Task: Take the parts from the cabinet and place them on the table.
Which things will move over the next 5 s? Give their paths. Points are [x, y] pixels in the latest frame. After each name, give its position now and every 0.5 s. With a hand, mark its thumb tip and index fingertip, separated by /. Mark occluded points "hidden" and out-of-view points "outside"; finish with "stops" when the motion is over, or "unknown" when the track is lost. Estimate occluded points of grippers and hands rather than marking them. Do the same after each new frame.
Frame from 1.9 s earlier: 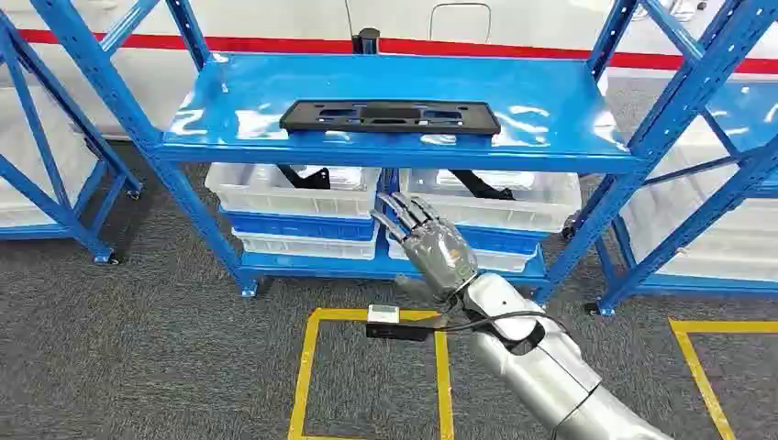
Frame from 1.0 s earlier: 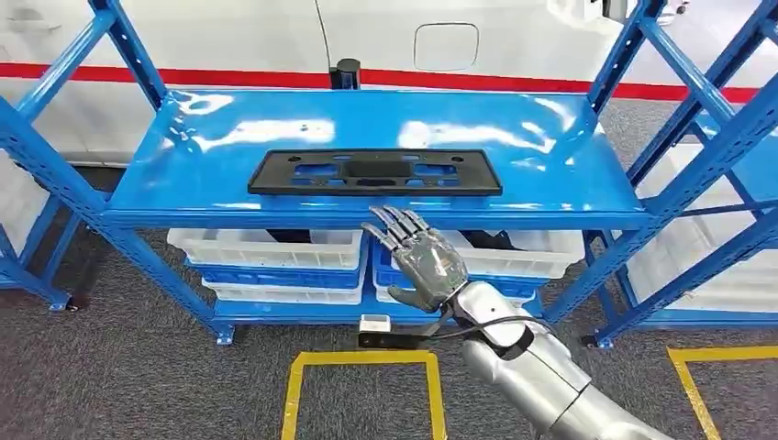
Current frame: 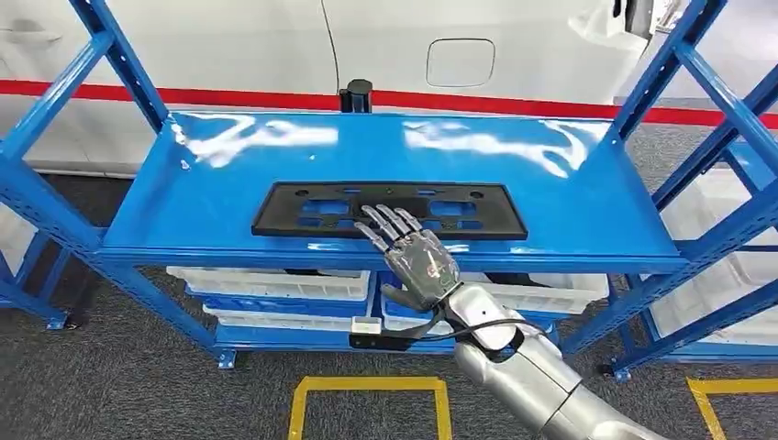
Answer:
black plastic license plate holder: [390, 209] [367, 236] [378, 246] [378, 245] [378, 249] [365, 251] [431, 160] [505, 172] [537, 177] [541, 185] [537, 193]
right robot hand: [382, 287]/[355, 224] [389, 281]/[364, 218] [409, 265]/[391, 218] [415, 262]/[410, 236] [417, 261]/[413, 234] [415, 260]/[416, 227] [408, 256]/[441, 223] [437, 271]/[468, 239] [452, 280]/[483, 248] [457, 287]/[487, 256] [456, 294]/[487, 263]

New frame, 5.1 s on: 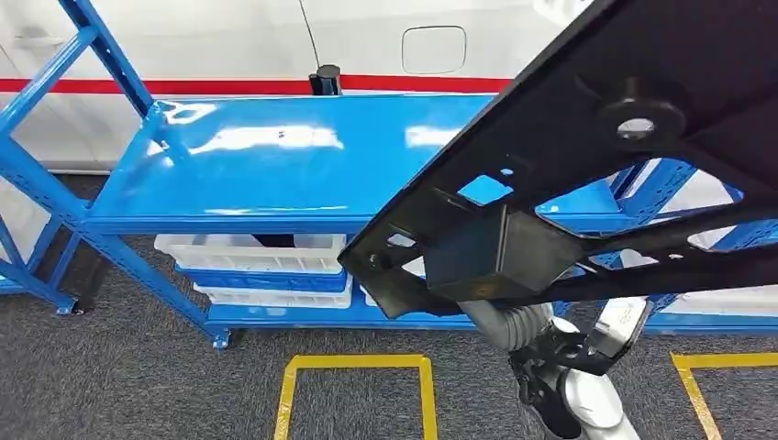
black plastic license plate holder: [535, 194] [532, 214] [525, 216] [516, 227] [509, 233] [504, 233] [500, 234] [499, 236] [497, 238] [496, 241] [496, 246]
right robot hand: [456, 295]/[486, 264] [457, 310]/[487, 277] [452, 312]/[483, 280] [444, 325]/[474, 291] [438, 333]/[469, 299] [437, 334]/[468, 300] [436, 336]/[466, 302] [435, 337]/[465, 303] [434, 337]/[464, 303] [434, 340]/[464, 305] [437, 343]/[467, 309]

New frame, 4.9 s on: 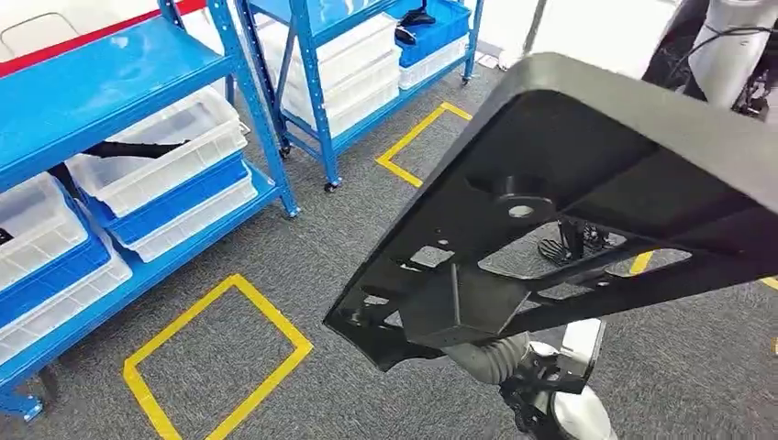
black plastic license plate holder: [496, 246] [498, 248] [500, 247] [502, 242] [504, 238] [516, 246] [522, 250] [525, 254] [528, 258] [530, 250] [538, 249]
right robot hand: [436, 343]/[467, 309] [437, 344]/[468, 310] [439, 342]/[470, 308] [442, 336]/[472, 302] [445, 331]/[475, 297] [450, 330]/[481, 296] [454, 332]/[485, 298] [457, 336]/[488, 302] [461, 340]/[491, 306] stops

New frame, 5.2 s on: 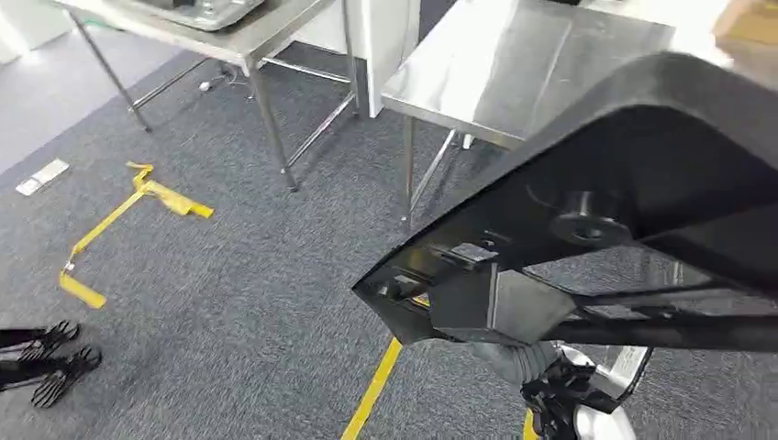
black plastic license plate holder: [541, 248] [528, 249] [503, 241] [495, 238] [490, 238] [483, 242] [481, 237] [477, 241] [469, 246] [461, 247] [453, 250]
right robot hand: [466, 335]/[496, 301] [459, 337]/[490, 303] [449, 332]/[479, 298] [445, 334]/[475, 299] [443, 337]/[473, 300] [442, 338]/[473, 299] [442, 336]/[473, 297] [441, 338]/[470, 294] [441, 338]/[465, 287] [440, 339]/[461, 283] [437, 339]/[457, 281]

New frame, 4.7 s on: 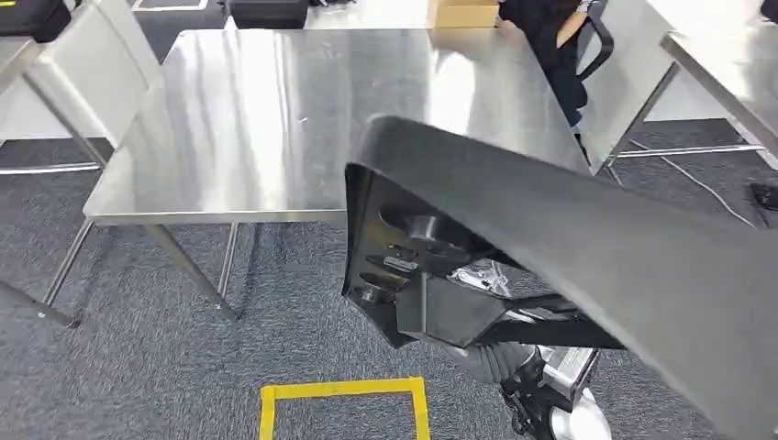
black plastic license plate holder: [457, 250] [450, 249] [449, 251] [448, 252] [436, 251] [421, 249] [397, 218] [354, 156] [341, 177] [362, 202] [365, 203]
right robot hand: [439, 340]/[459, 282] [436, 338]/[456, 281] [436, 339]/[455, 282] [435, 340]/[454, 283] [433, 340]/[442, 283] [431, 336]/[432, 281] [427, 291]/[435, 247] [409, 210]/[426, 179] [386, 179]/[391, 121] [386, 180]/[392, 115] [379, 158]/[389, 110]

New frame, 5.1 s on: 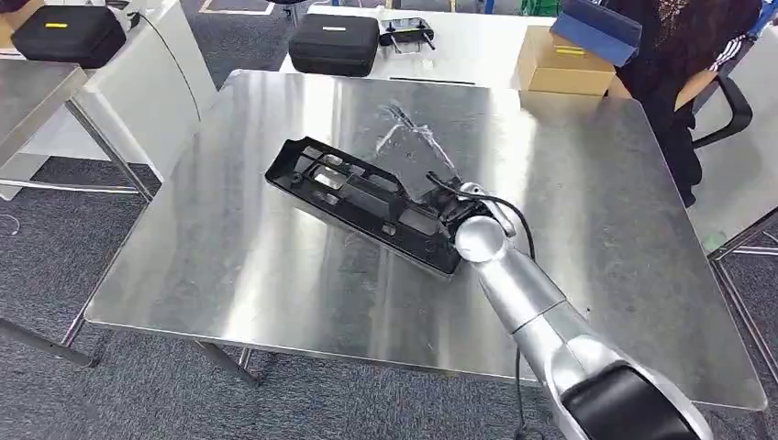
black plastic license plate holder: [365, 203] [370, 204] [349, 196] [365, 174] [371, 156] [372, 140] [372, 124] [389, 95] [374, 80] [393, 62] [445, 55]
right robot hand: [377, 152]/[388, 108] [399, 130]/[383, 77] [401, 129]/[382, 80] [392, 158]/[390, 117] [418, 194]/[425, 156] [468, 234]/[478, 197] [517, 275]/[531, 238] [536, 376]/[556, 334] outside outside outside

